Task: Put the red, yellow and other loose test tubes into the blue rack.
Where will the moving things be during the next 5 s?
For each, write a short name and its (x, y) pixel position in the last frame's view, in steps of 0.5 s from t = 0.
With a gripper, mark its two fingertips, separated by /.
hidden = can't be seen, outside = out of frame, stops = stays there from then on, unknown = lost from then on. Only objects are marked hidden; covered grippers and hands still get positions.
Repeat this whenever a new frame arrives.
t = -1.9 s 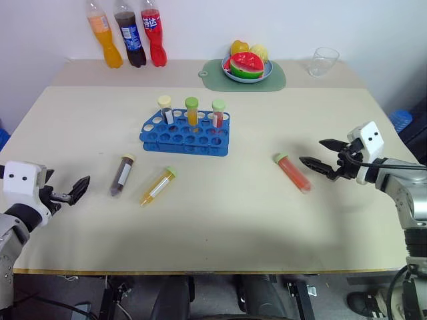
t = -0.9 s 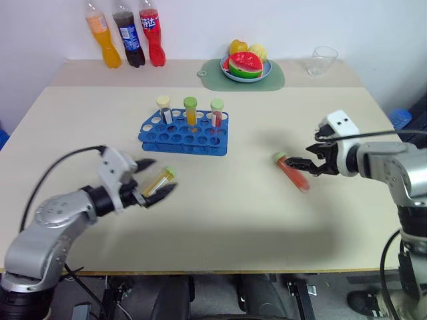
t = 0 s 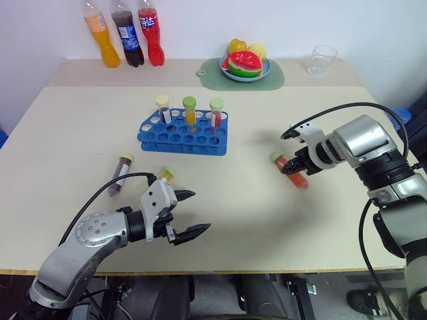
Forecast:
red test tube with green cap: (290, 171) (233, 130) (215, 123) (208, 122) (210, 128) (209, 133) (210, 132) (210, 132) (214, 132) (219, 132) (220, 132)
yellow test tube with green cap: (157, 185) (157, 185) (156, 186) (153, 187) (152, 187) (151, 188) (150, 186) (146, 184) (156, 161) (174, 117) (181, 111)
left gripper: (195, 193)/(211, 224) (159, 161)/(183, 178) (144, 149)/(171, 161) (146, 150)/(173, 161) (146, 148)/(174, 159) (141, 145)/(168, 157) (142, 155)/(164, 170) (140, 162)/(157, 177) (150, 153)/(164, 161) (167, 114)/(182, 113) (174, 108)/(189, 106)
right gripper: (282, 171)/(294, 161) (224, 128)/(239, 121) (206, 120)/(221, 115) (200, 119)/(213, 114) (195, 123)/(215, 113) (205, 119)/(227, 104) (212, 143)/(226, 119) (205, 172)/(215, 145) (203, 189)/(210, 161) (201, 182)/(212, 158) (202, 180)/(214, 158)

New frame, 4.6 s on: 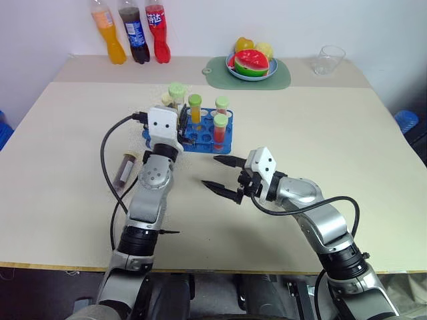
yellow test tube with green cap: (177, 108) (182, 111) (187, 115) (190, 117) (192, 120) (192, 128) (189, 130) (187, 130) (187, 130) (195, 129) (194, 129)
dark test tube with cream cap: (125, 173) (125, 173) (125, 173) (125, 173) (125, 173) (124, 173) (122, 173) (119, 174) (108, 164) (143, 90) (152, 101)
left gripper: (171, 106)/(185, 104) (175, 108)/(190, 107) (180, 111)/(195, 109) (183, 113)/(197, 111) (184, 117)/(199, 115) (171, 122)/(192, 122) (114, 126)/(140, 132) (110, 159)/(133, 175) (101, 160)/(115, 167) (137, 91)/(153, 93) (145, 101)/(160, 101)
right gripper: (201, 181)/(213, 157) (203, 180)/(215, 158) (204, 180)/(217, 158) (206, 180)/(218, 158) (206, 181)/(219, 159) (207, 180)/(219, 158) (208, 178)/(221, 156) (209, 187)/(217, 160) (207, 190)/(216, 164) (202, 189)/(211, 163) (203, 186)/(213, 162)

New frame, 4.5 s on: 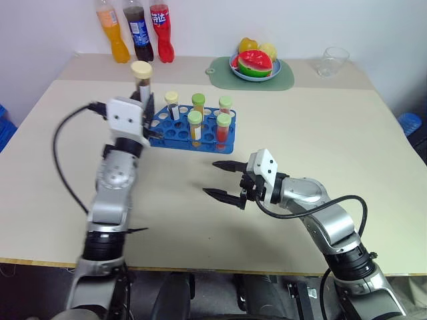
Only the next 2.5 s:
dark test tube with cream cap: (143, 90) (152, 101) (160, 112) (162, 120) (164, 127) (165, 127)
left gripper: (137, 91)/(153, 93) (145, 101)/(160, 101) (154, 110)/(167, 110) (153, 117)/(171, 116) (131, 133)/(160, 139) (103, 150)/(134, 165)
right gripper: (202, 189)/(211, 163) (203, 186)/(213, 162) (204, 184)/(215, 161) (205, 183)/(216, 160) (226, 173)/(239, 151) (258, 157)/(272, 137)

